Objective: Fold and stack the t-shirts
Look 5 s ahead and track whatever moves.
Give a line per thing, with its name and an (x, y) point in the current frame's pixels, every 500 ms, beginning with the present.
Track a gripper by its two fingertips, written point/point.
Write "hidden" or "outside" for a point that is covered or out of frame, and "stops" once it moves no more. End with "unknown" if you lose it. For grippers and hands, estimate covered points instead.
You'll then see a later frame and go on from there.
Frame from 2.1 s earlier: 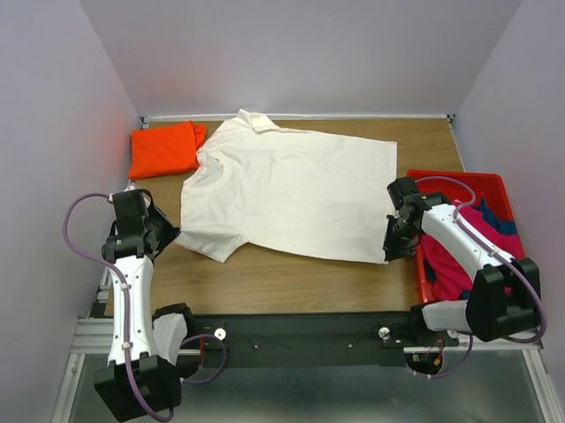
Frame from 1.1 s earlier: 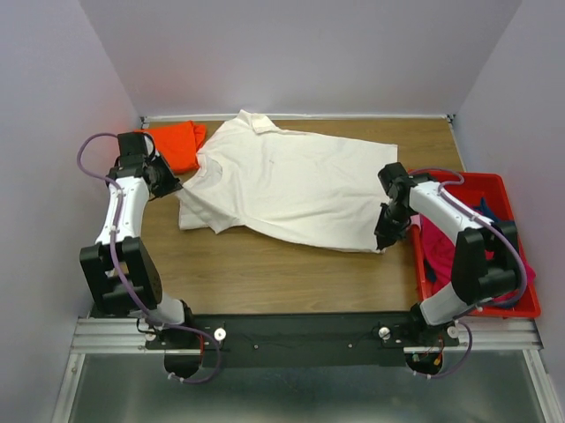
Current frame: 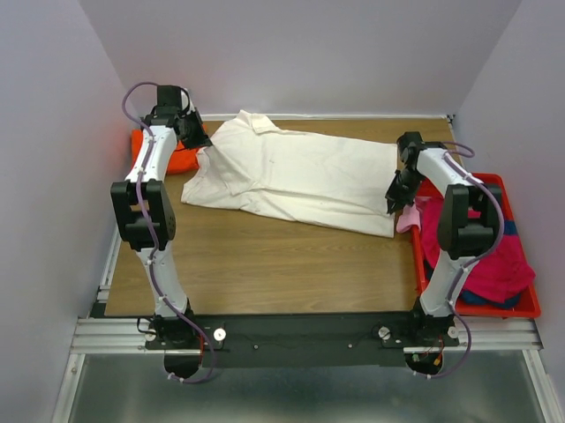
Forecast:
white t-shirt: (289, 176) (289, 176) (289, 176) (289, 176) (289, 176) (289, 176) (289, 178) (290, 182) (286, 196) (283, 209) (282, 213)
robot's left gripper: (210, 143)/(210, 143) (205, 146)/(220, 139) (188, 181)/(205, 175) (177, 201)/(194, 194) (181, 201)/(196, 194) (182, 203)/(195, 197) (189, 199)/(189, 199) (182, 201)/(182, 201) (170, 218)/(170, 218) (156, 226)/(159, 224) (172, 209)/(186, 203)
robot's right gripper: (390, 213)/(390, 213) (386, 199)/(400, 206) (384, 208)/(399, 215) (381, 222)/(395, 229) (381, 224)/(396, 231) (383, 225)/(397, 231) (388, 231)/(391, 232) (389, 240)/(389, 240) (392, 255)/(392, 255) (389, 269)/(389, 269) (380, 241)/(395, 248)

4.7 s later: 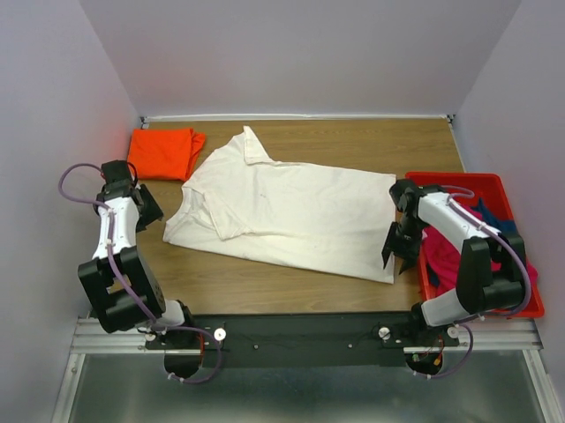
robot's left gripper: (146, 226)/(160, 219) (204, 224)/(217, 220) (213, 233)/(225, 229) (221, 237)/(230, 234) (230, 223)/(230, 223) (243, 208)/(243, 208) (254, 201)/(254, 201) (256, 196)/(259, 196) (258, 197)/(261, 197) (249, 197)/(258, 196) (250, 201)/(259, 200)
robot's right gripper: (386, 267)/(399, 272) (375, 233)/(390, 239) (372, 231)/(387, 236) (371, 231)/(387, 237) stops

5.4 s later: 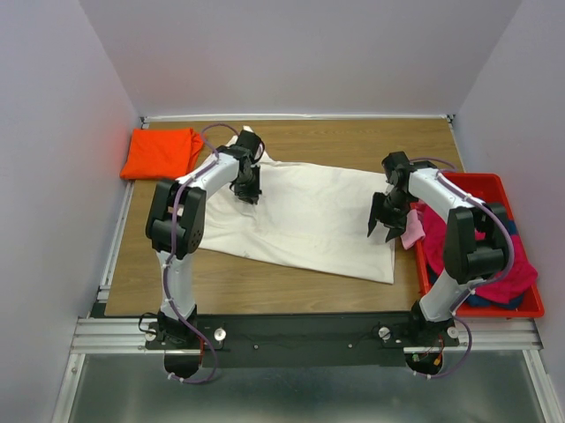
white t-shirt: (282, 213) (282, 213) (282, 213) (282, 213) (282, 215) (283, 226) (283, 231) stops
robot's left gripper: (254, 203)/(256, 203) (262, 203)/(262, 203) (260, 194)/(273, 195) (230, 193)/(251, 191) (213, 207)/(233, 204) (209, 225)/(230, 220) (209, 190)/(230, 184) (229, 141)/(248, 137) (231, 144)/(246, 140) (232, 143)/(245, 140) (231, 146)/(242, 143)
robot's right gripper: (369, 235)/(385, 240) (369, 235)/(385, 240) (367, 230)/(383, 236) (351, 215)/(366, 219) (351, 231)/(366, 235) (355, 241)/(369, 246) (356, 209)/(372, 214) (373, 194)/(387, 198) stops

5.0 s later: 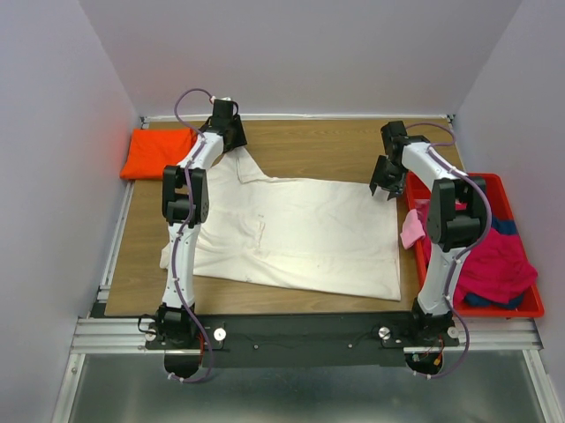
white t-shirt: (283, 231) (283, 231) (282, 228) (280, 226) (279, 223) (279, 221) (279, 221) (281, 217) (287, 206) (289, 205) (288, 211)
robot's left gripper: (231, 146)/(242, 143) (236, 145)/(236, 145) (228, 143)/(228, 143) (226, 138)/(226, 138) (223, 137)/(223, 137) (224, 138)/(224, 138) (224, 138)/(224, 138) (228, 132)/(228, 132) (236, 108)/(236, 108) (226, 135)/(226, 135) (219, 156)/(219, 156)
robot's right gripper: (374, 194)/(387, 199) (375, 196)/(387, 200) (385, 189)/(396, 193) (382, 182)/(391, 185) (382, 180)/(391, 183) (378, 173)/(387, 177) (379, 172)/(384, 174) (382, 172)/(382, 172) (392, 160)/(392, 160) (390, 161)/(390, 161) (389, 183)/(389, 183)

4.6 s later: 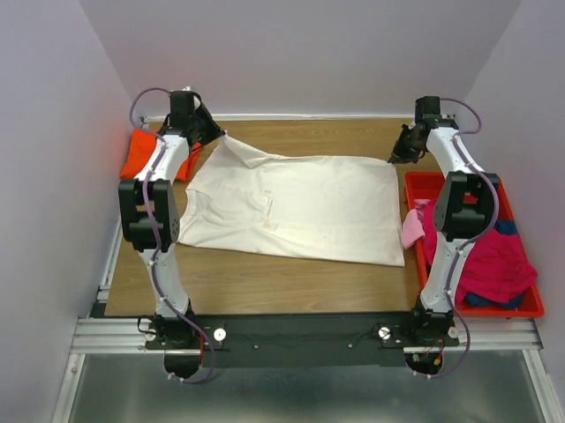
white t-shirt: (289, 205) (288, 212) (286, 219) stops
robot's left gripper: (223, 133)/(223, 133) (217, 162)/(217, 162) (212, 165)/(212, 165) (211, 184)/(211, 184) (199, 189)/(212, 179) (203, 198)/(217, 192) (198, 203)/(213, 199) (192, 203)/(207, 199) (193, 210)/(207, 206) (198, 220)/(212, 217) (205, 229)/(217, 226)
robot's right gripper: (390, 162)/(390, 162) (390, 186)/(390, 186) (393, 201)/(393, 201) (395, 213)/(396, 214) (380, 200)/(393, 204) (294, 203)/(305, 202) (240, 218)/(250, 215) (237, 226)/(247, 222) (241, 220)/(244, 219) stops

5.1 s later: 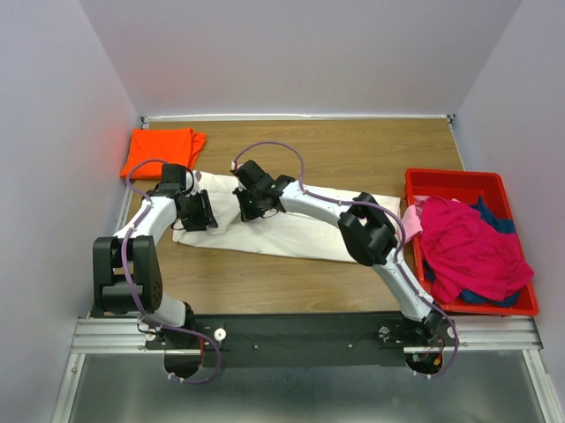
white t-shirt: (286, 219) (286, 219) (286, 219) (286, 219) (286, 219) (286, 219) (296, 222) (313, 225) stops
robot's left gripper: (208, 228)/(217, 225) (213, 225)/(213, 225) (208, 218)/(208, 218) (205, 224)/(207, 223) (199, 211)/(212, 207) (239, 202)/(251, 200) (250, 189)/(261, 187) (279, 170)/(289, 170) (284, 142)/(295, 142) (272, 192)/(284, 190) (274, 187)/(285, 186)
robot's right gripper: (243, 220)/(243, 220) (244, 220)/(244, 220) (254, 225)/(254, 225) (258, 234)/(259, 233) (272, 212)/(284, 208) (325, 203)/(337, 202) (333, 214)/(346, 214) (332, 236)/(345, 237) (328, 215)/(341, 216) (336, 240)/(350, 241) (335, 249)/(349, 250)

